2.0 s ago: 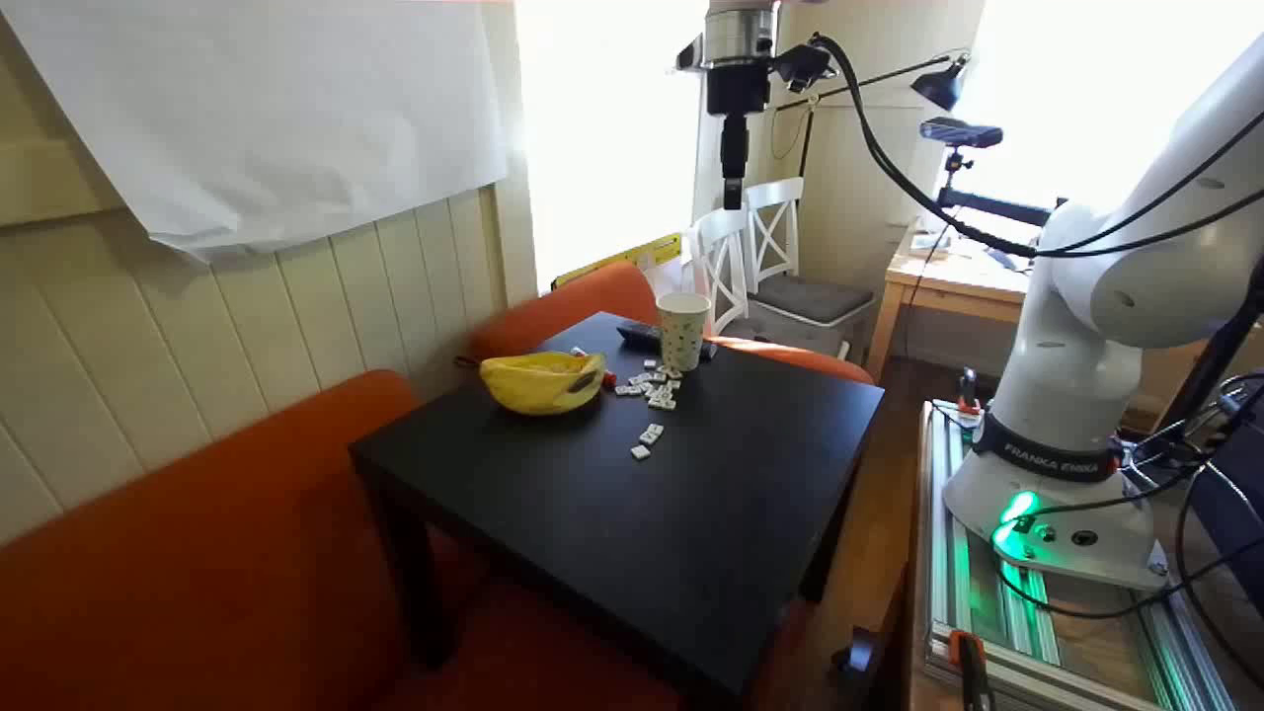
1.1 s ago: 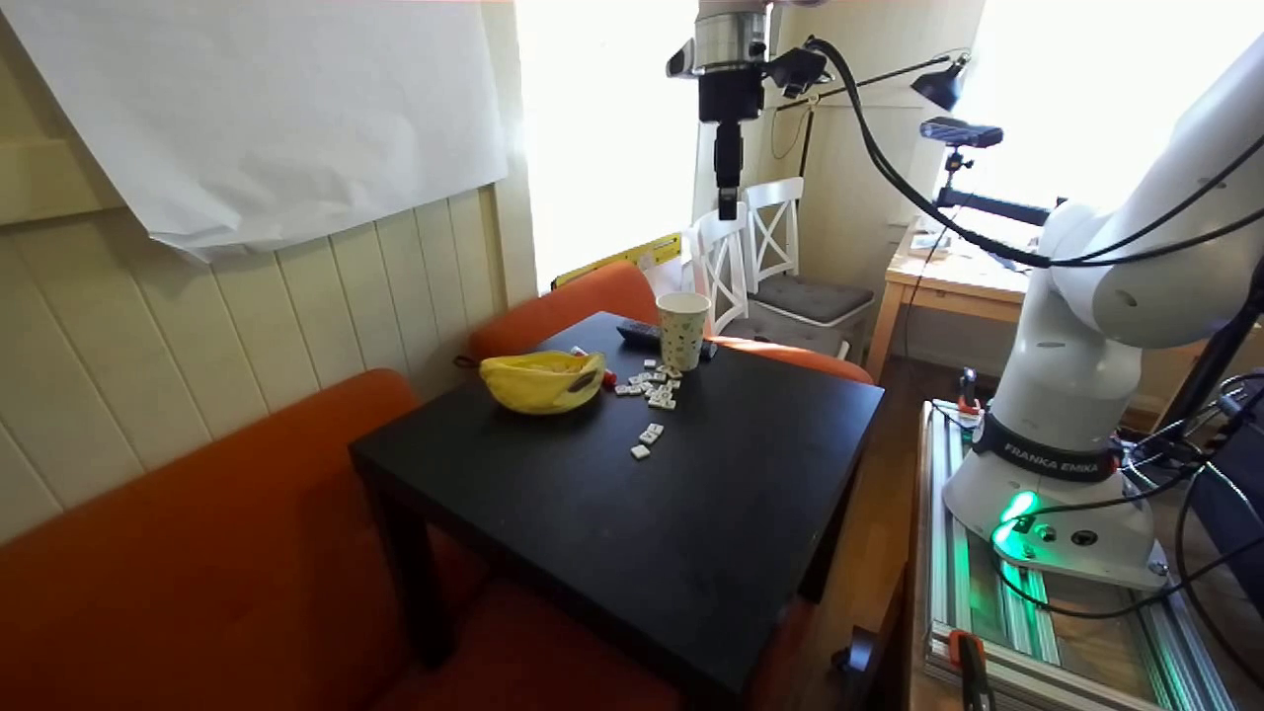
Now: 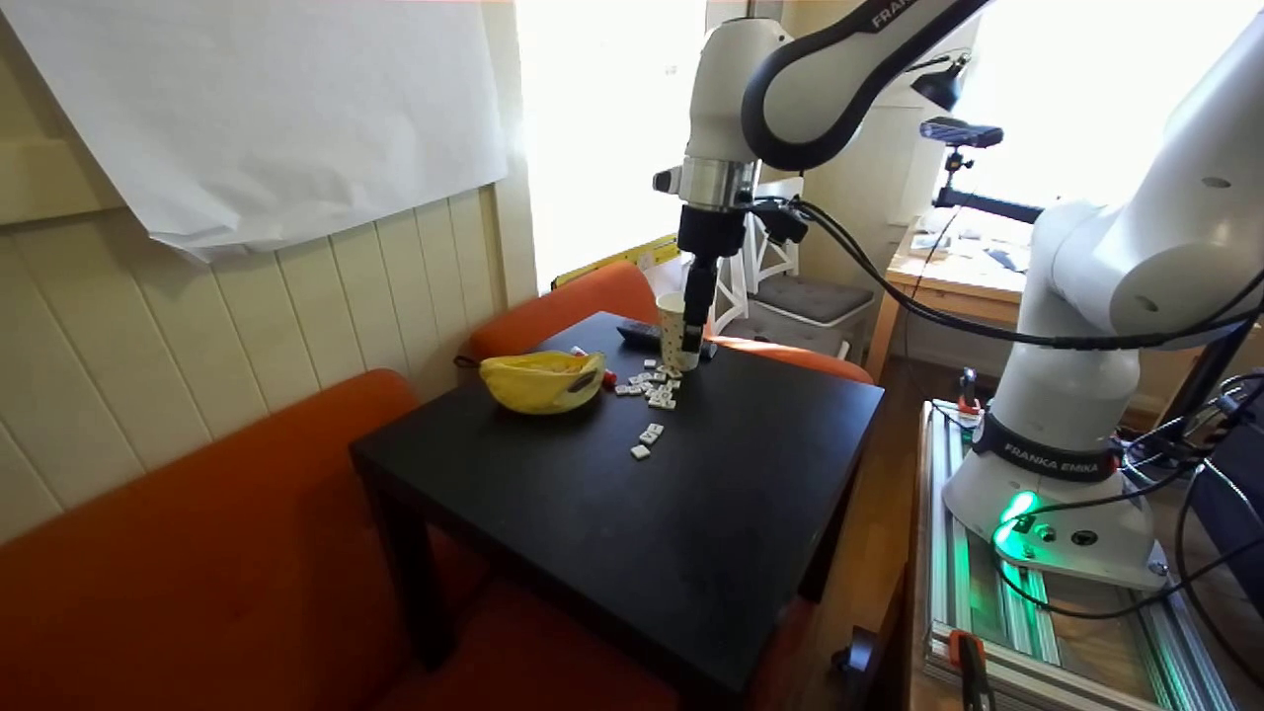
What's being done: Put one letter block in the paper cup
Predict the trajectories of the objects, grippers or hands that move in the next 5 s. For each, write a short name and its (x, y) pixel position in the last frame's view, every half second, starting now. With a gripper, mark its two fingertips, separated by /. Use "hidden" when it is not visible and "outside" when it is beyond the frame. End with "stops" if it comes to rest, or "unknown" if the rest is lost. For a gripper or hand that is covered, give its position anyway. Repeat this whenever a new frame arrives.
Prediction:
small white letter tile: (668, 405) (668, 405) (668, 405) hidden hidden hidden (668, 405) (669, 398) (674, 376) (679, 355) (681, 298)
gripper: (695, 328)/(690, 352) (697, 336)/(692, 361) (692, 363)/(683, 394) (686, 377)/(674, 410) (681, 388)/(670, 418) (679, 394)/(671, 417) (678, 400)/(670, 419) (675, 401)/(669, 416) (673, 407)/(671, 414) (684, 354)/(679, 359) (690, 294)/(682, 298)

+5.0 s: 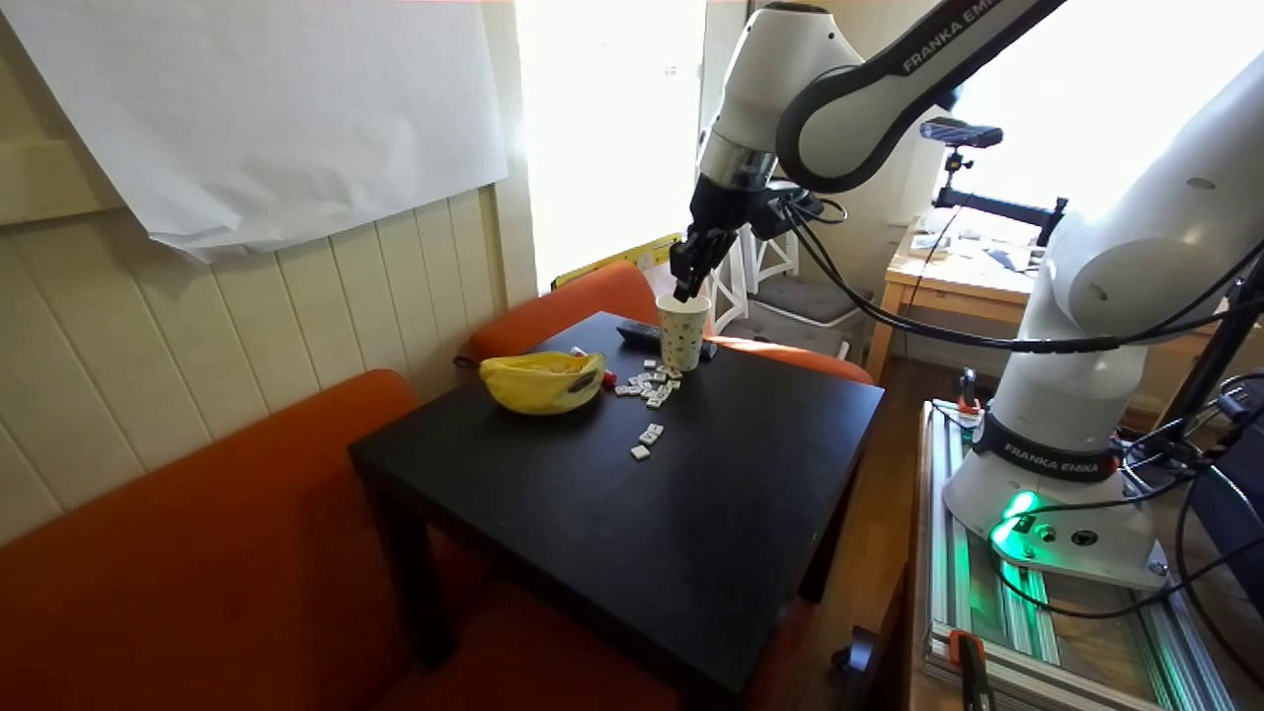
gripper: (690, 294)/(682, 298) (707, 281)/(698, 286) (706, 273)/(682, 285) (702, 275)/(662, 293) (694, 288)/(654, 305) (694, 296)/(655, 313) (692, 293)/(653, 310) (682, 300)/(644, 315) (693, 313)/(655, 330) (697, 305)/(659, 322) (673, 292)/(634, 305)

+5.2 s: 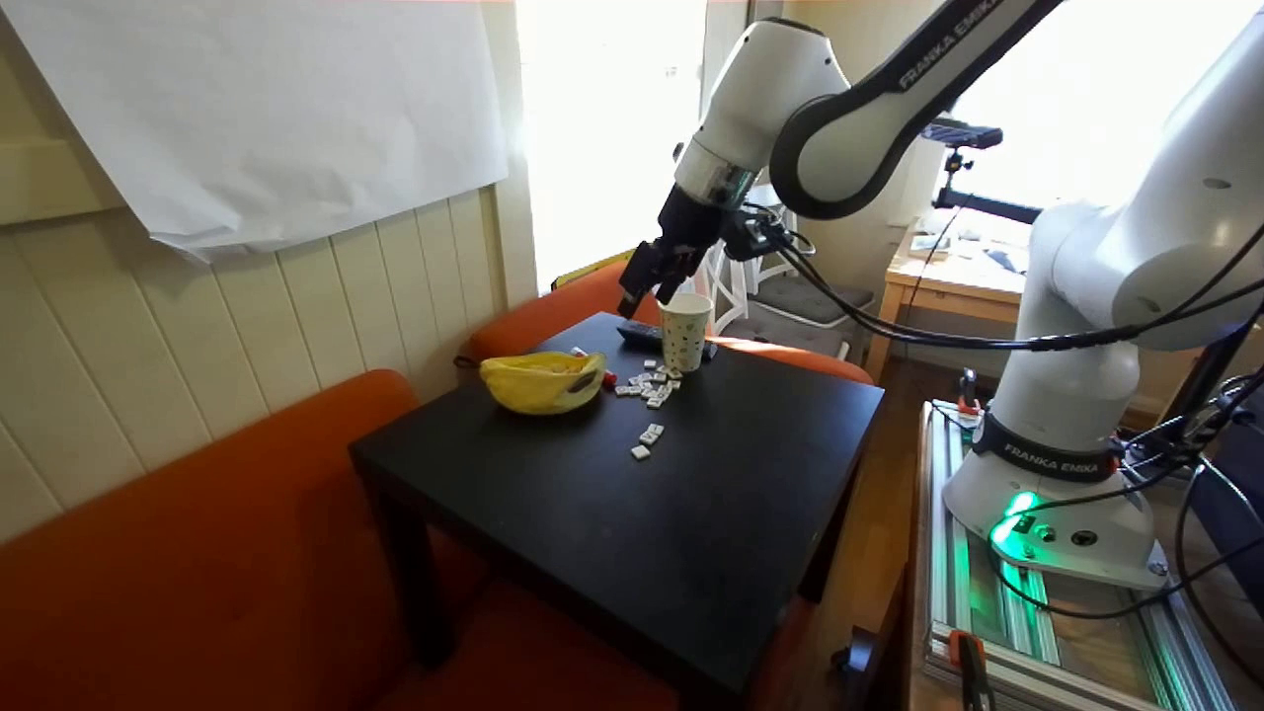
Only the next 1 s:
gripper: (659, 301)/(624, 315) (737, 304)/(722, 325) (787, 282)/(774, 307)

